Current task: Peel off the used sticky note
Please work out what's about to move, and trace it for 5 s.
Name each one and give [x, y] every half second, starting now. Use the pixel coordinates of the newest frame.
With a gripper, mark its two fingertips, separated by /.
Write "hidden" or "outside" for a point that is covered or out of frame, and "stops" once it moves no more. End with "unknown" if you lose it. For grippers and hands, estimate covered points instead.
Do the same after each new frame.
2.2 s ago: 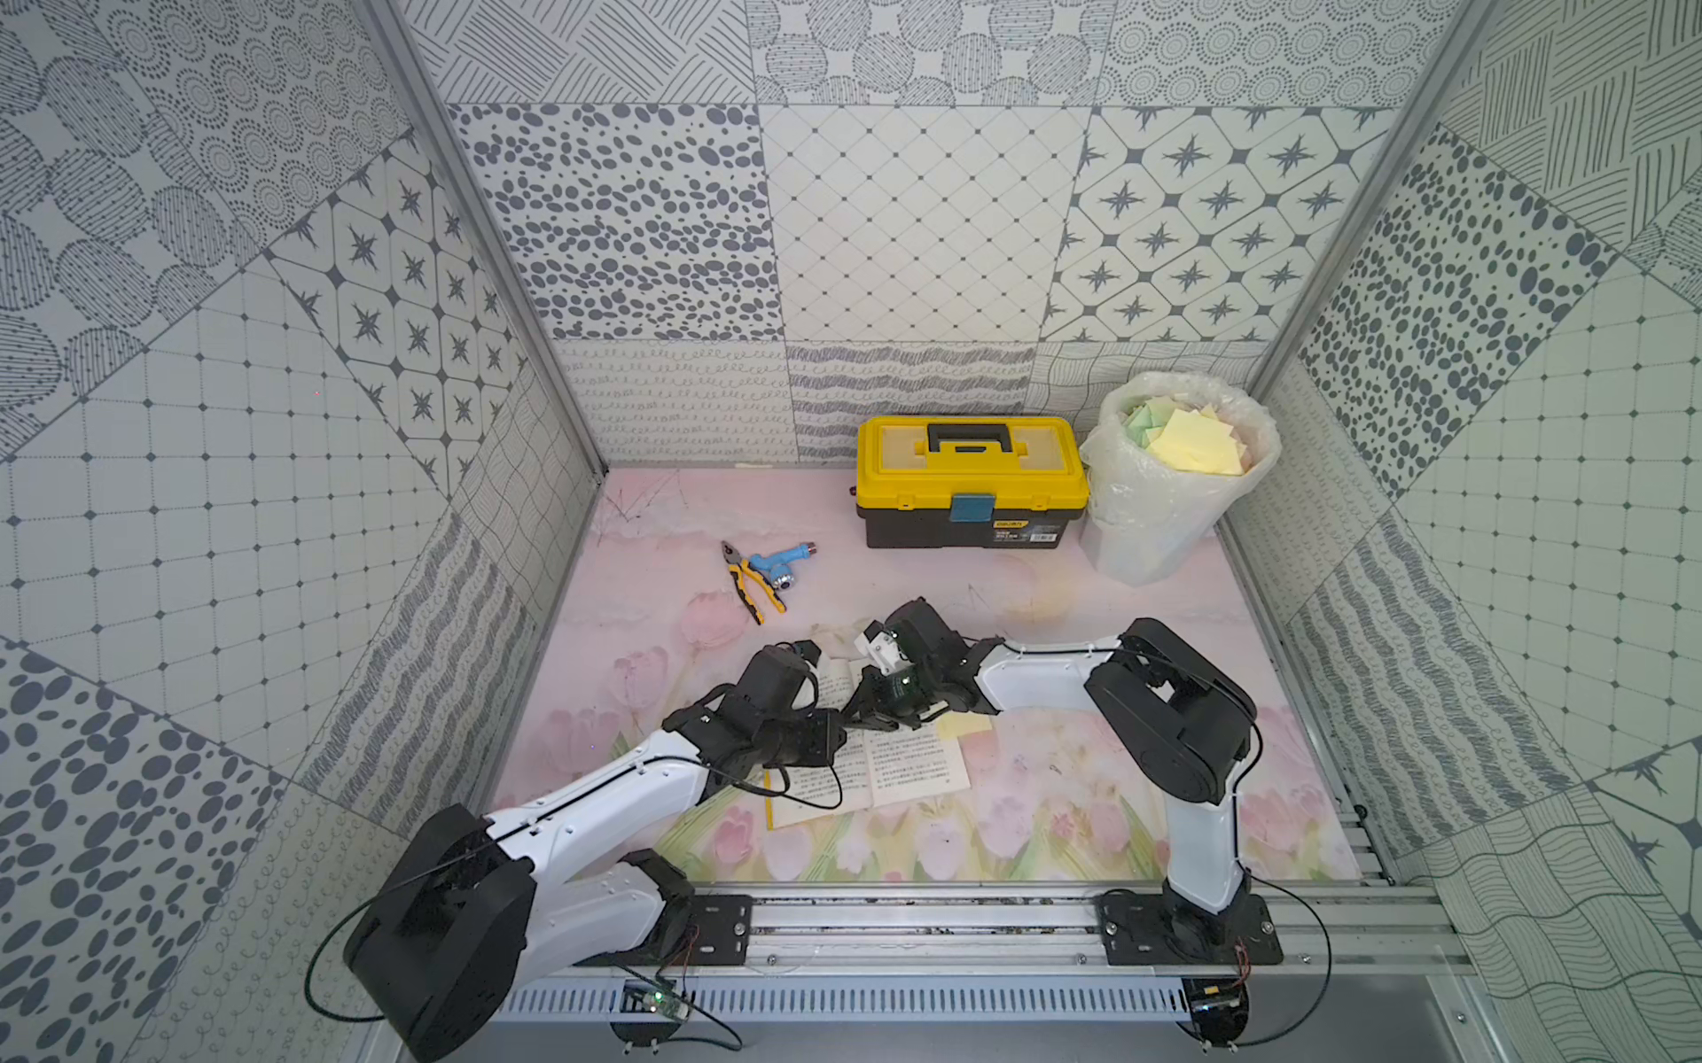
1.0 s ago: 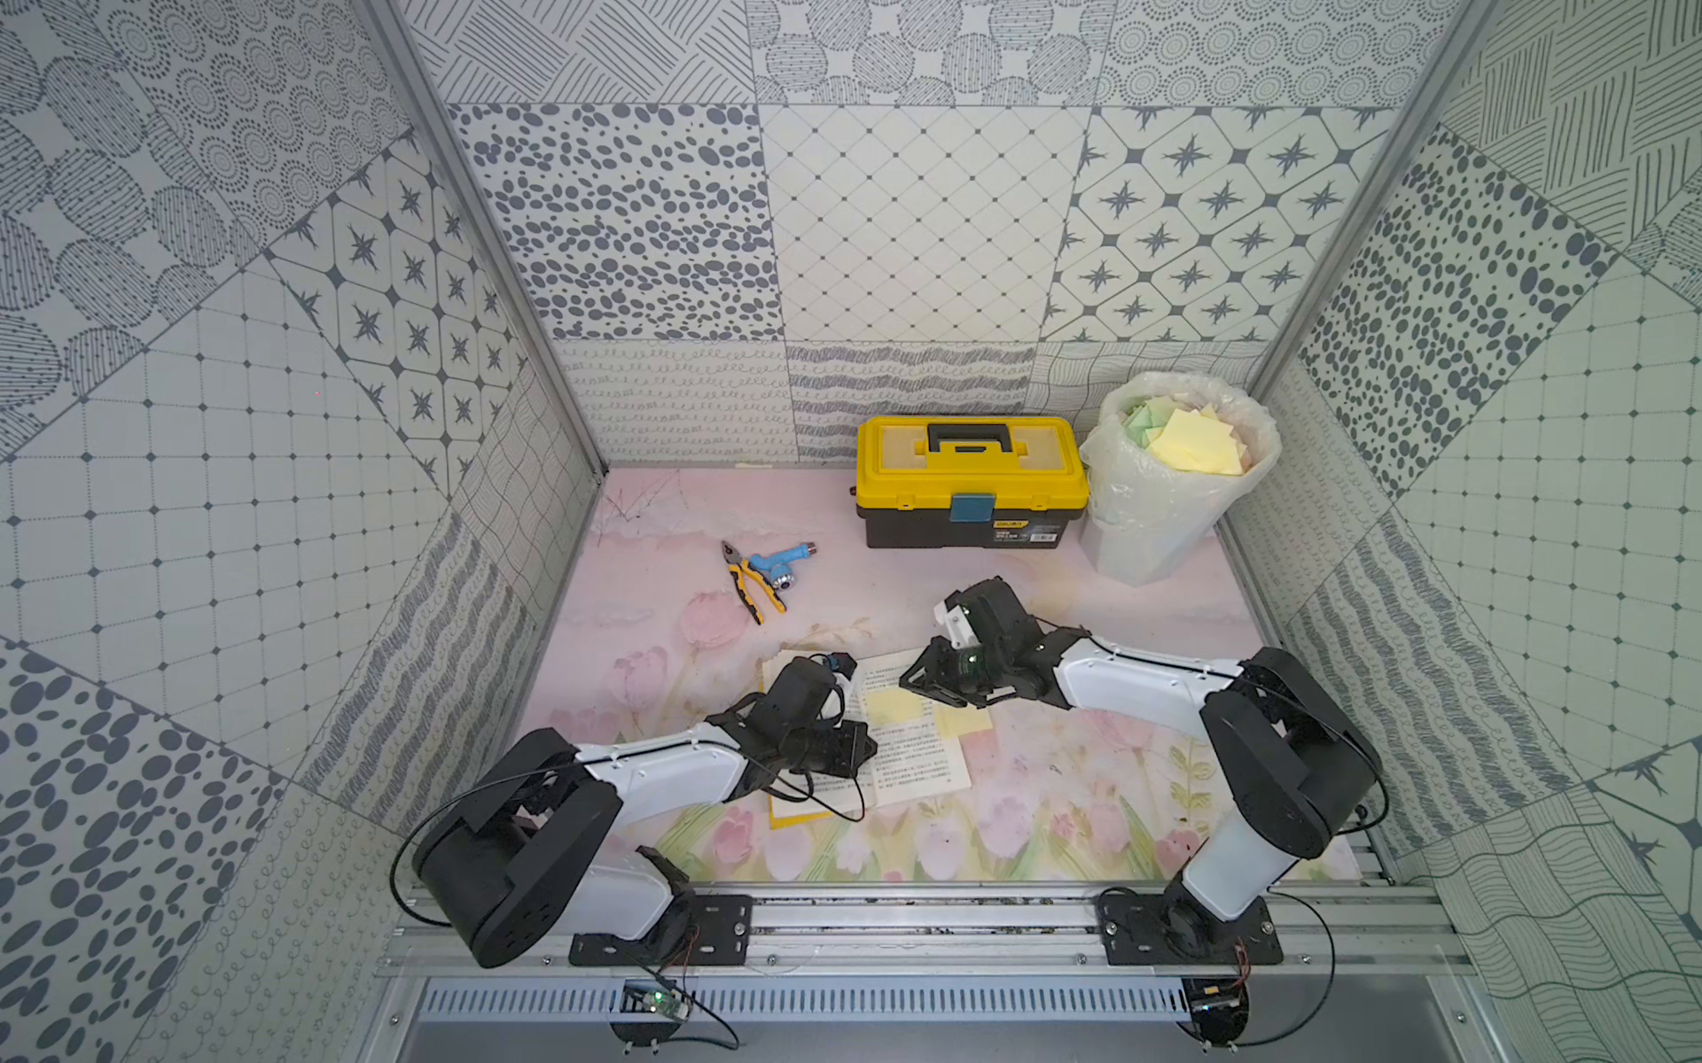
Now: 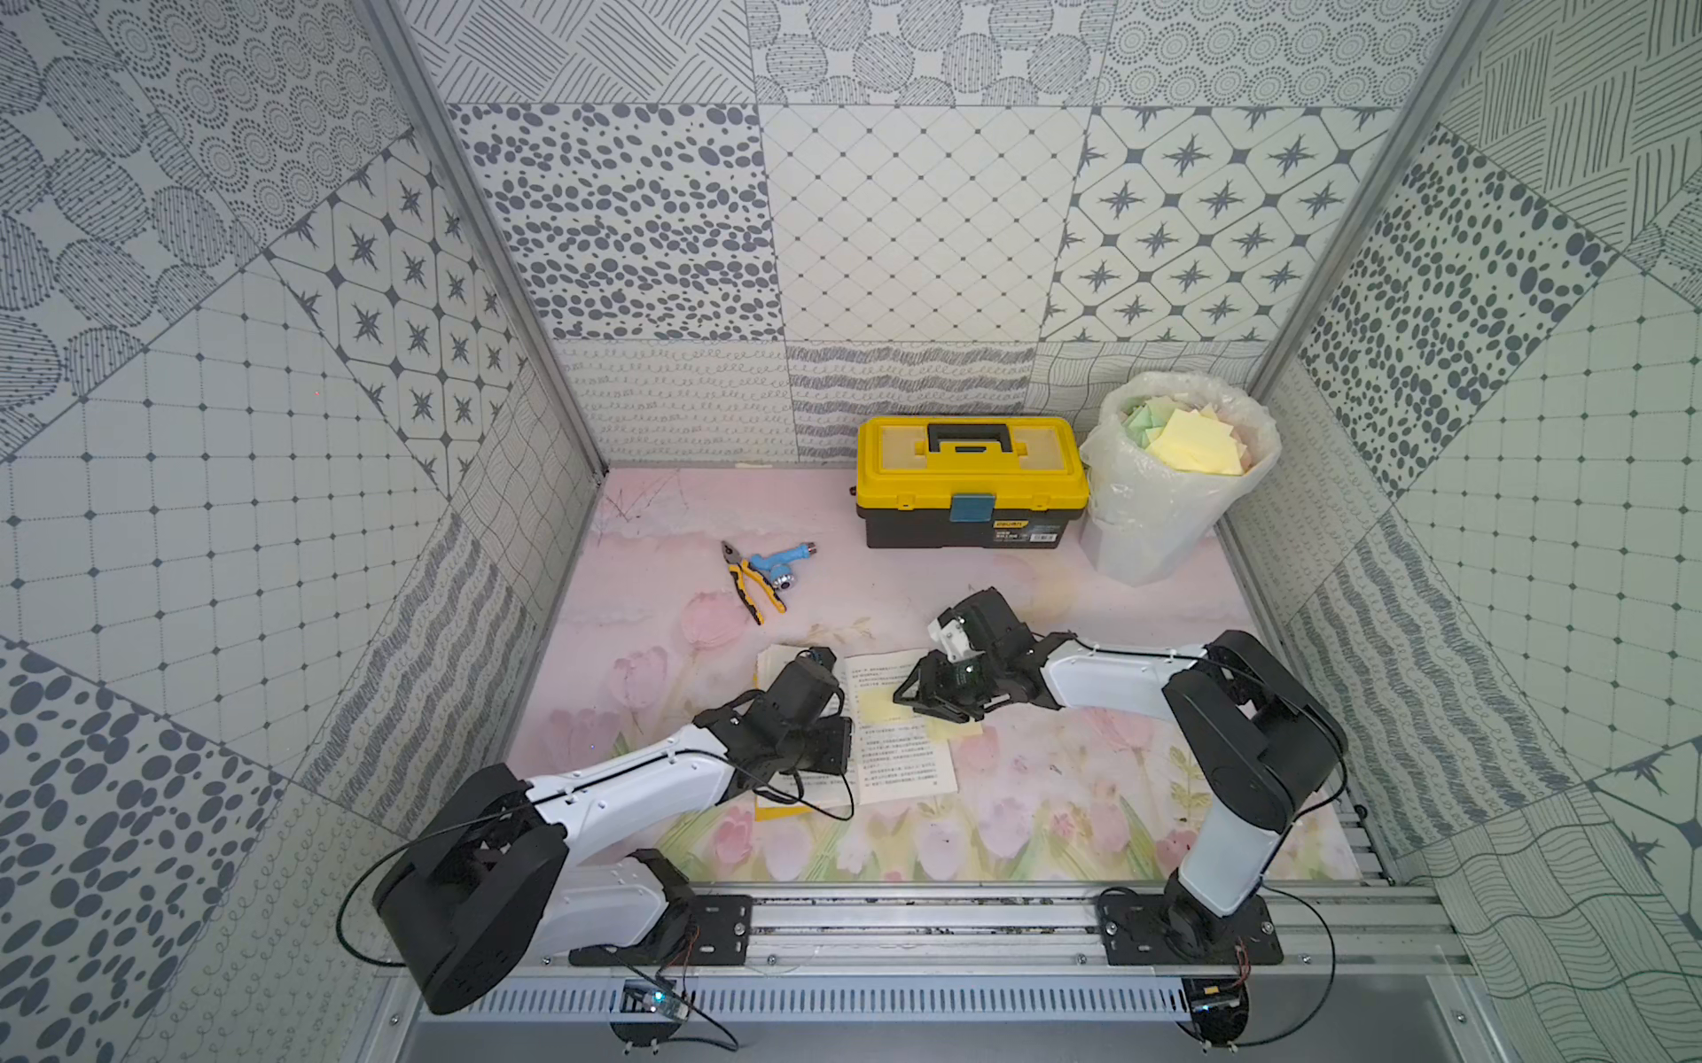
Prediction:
yellow sticky note: [886, 704] [886, 704] [886, 704] [886, 704] [886, 704] [886, 703] [883, 691] [912, 635] [990, 535] [1069, 464] [1147, 434]
robot's right gripper: [894, 699]/[913, 709] [896, 704]/[904, 708] [884, 698]/[906, 709] [891, 695]/[920, 705] [878, 697]/[905, 707] [878, 707]/[883, 709] [879, 702]/[880, 702] [894, 663]/[895, 663] [971, 556]/[972, 556] [1103, 438]/[1104, 439] [1183, 424]/[1184, 425]

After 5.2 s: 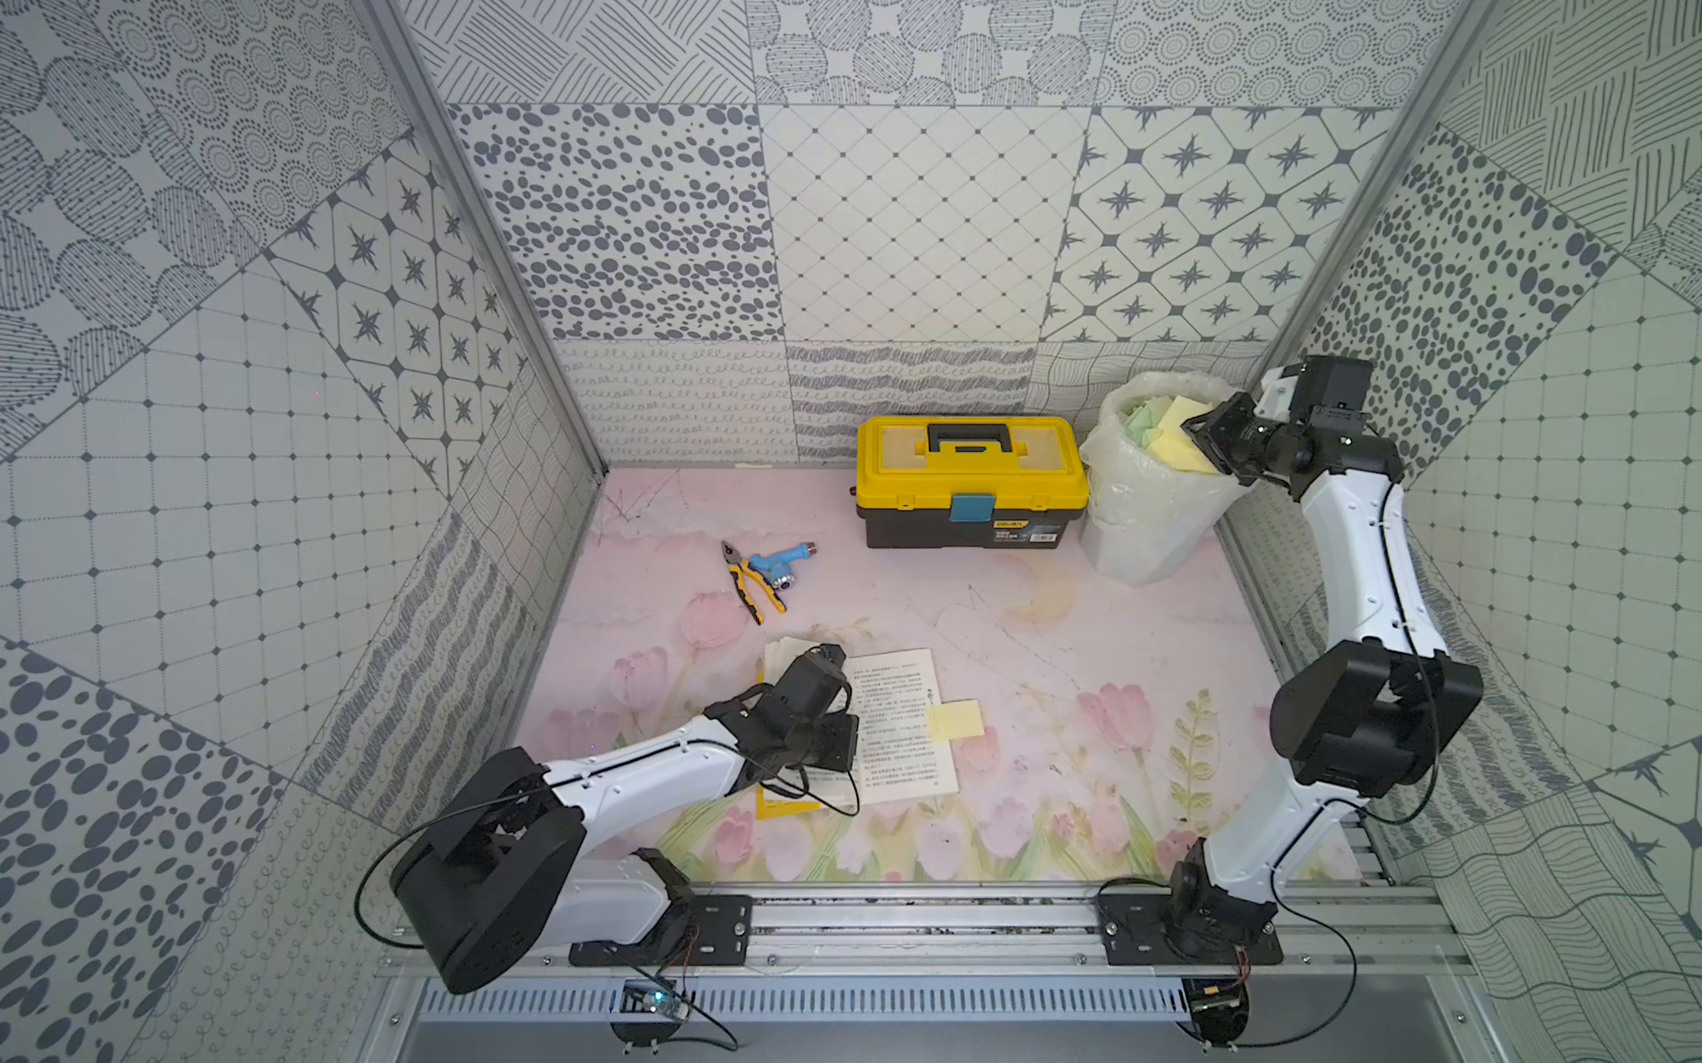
yellow sticky note: [955, 720] [955, 720] [955, 720] [955, 720] [955, 720] [955, 720] [955, 719] [953, 716] [950, 708] [952, 696] [964, 657]
robot's left gripper: [848, 739]/[851, 739] [848, 739]/[851, 739] [849, 735]/[851, 735] [856, 733]/[860, 734] [866, 743]/[870, 744] [874, 761]/[879, 763] stops
robot's right gripper: [1185, 423]/[1193, 434] [1206, 404]/[1241, 438] [1163, 448]/[1200, 485] [1036, 584]/[1074, 610] [973, 687]/[1011, 704] [965, 717]/[992, 730] [966, 719]/[977, 724] [968, 718]/[969, 719] [963, 706]/[964, 706] [964, 696]/[965, 697] [969, 679]/[970, 680]

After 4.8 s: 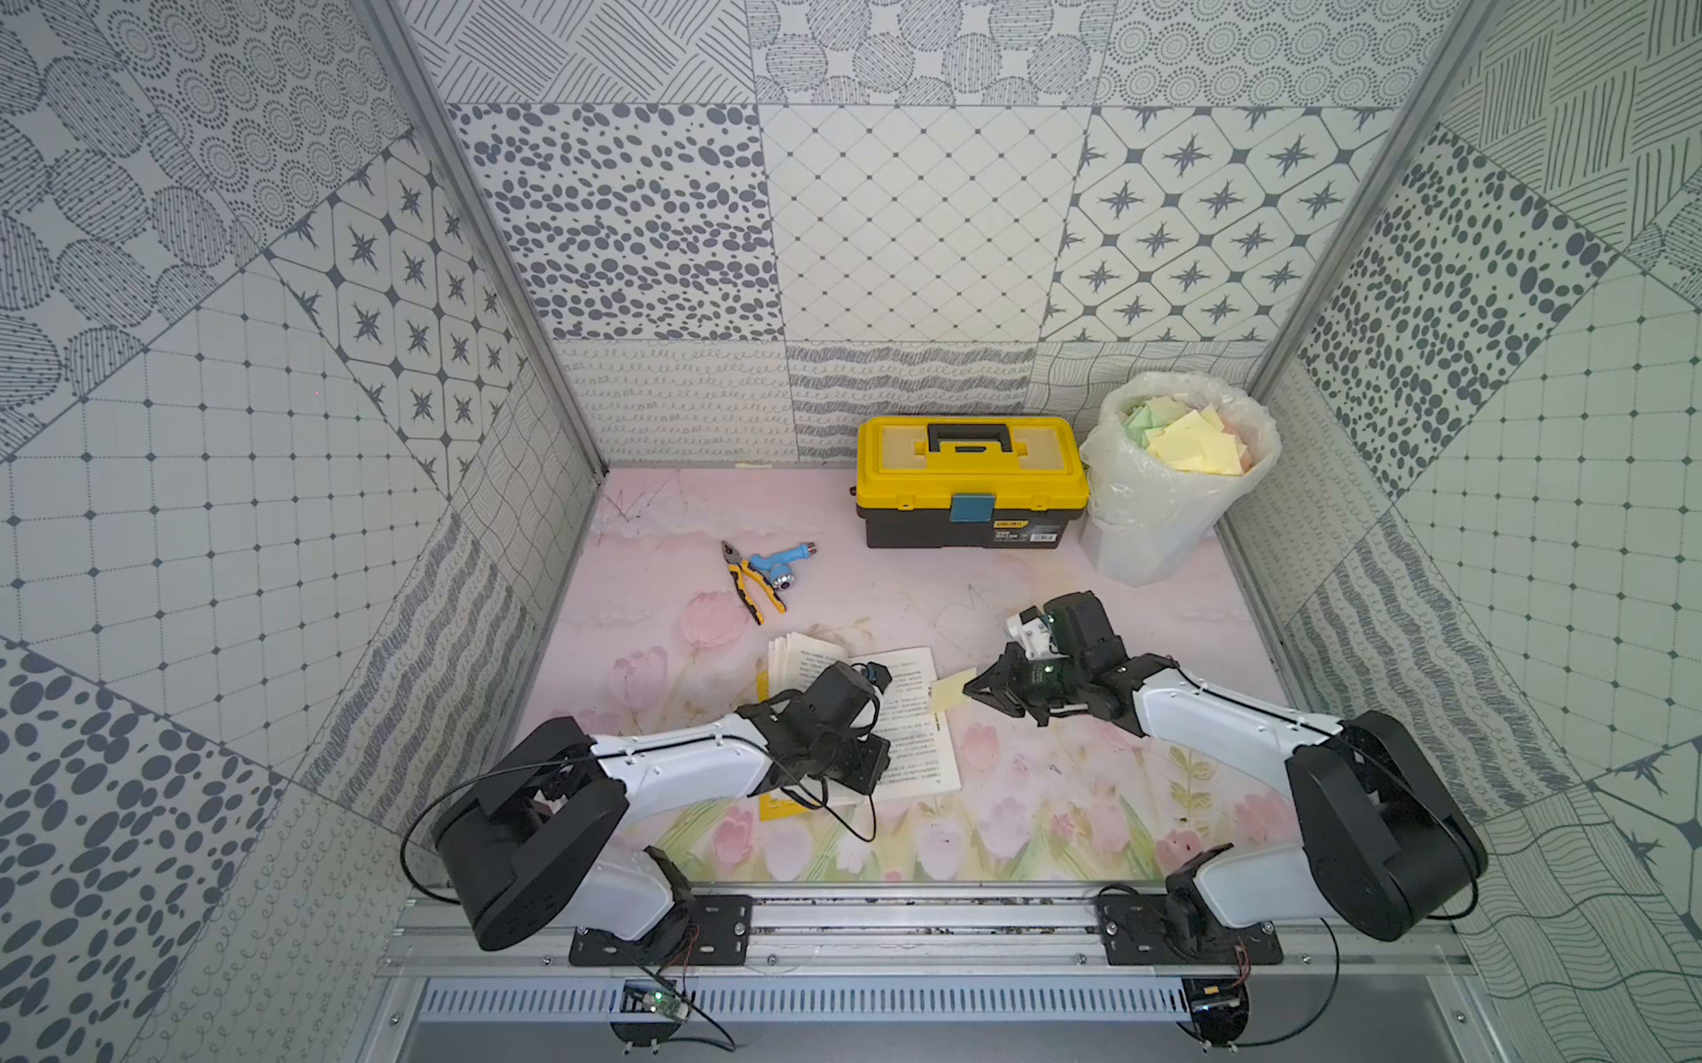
yellow sticky note: [955, 688] [979, 611] [1090, 478] [1182, 416] [1197, 431] stops
robot's left gripper: [884, 763]/[887, 765] [883, 762]/[888, 764] [883, 756]/[892, 759] [889, 747]/[897, 751] [889, 743]/[897, 746] [889, 743]/[897, 746] [889, 735]/[899, 740] [881, 730]/[893, 735] [855, 714]/[878, 722] [764, 676]/[820, 677] [693, 656]/[755, 641]
robot's right gripper: [965, 690]/[966, 691] [990, 614]/[991, 614] [1103, 484]/[1103, 485] [1201, 417]/[1202, 418] [1203, 445]/[1208, 453] [1219, 424]/[1244, 461] [1225, 440]/[1263, 490] [1145, 518]/[1189, 554] [1065, 608]/[1125, 609] [1096, 620]/[1163, 626] [1088, 620]/[1154, 625]

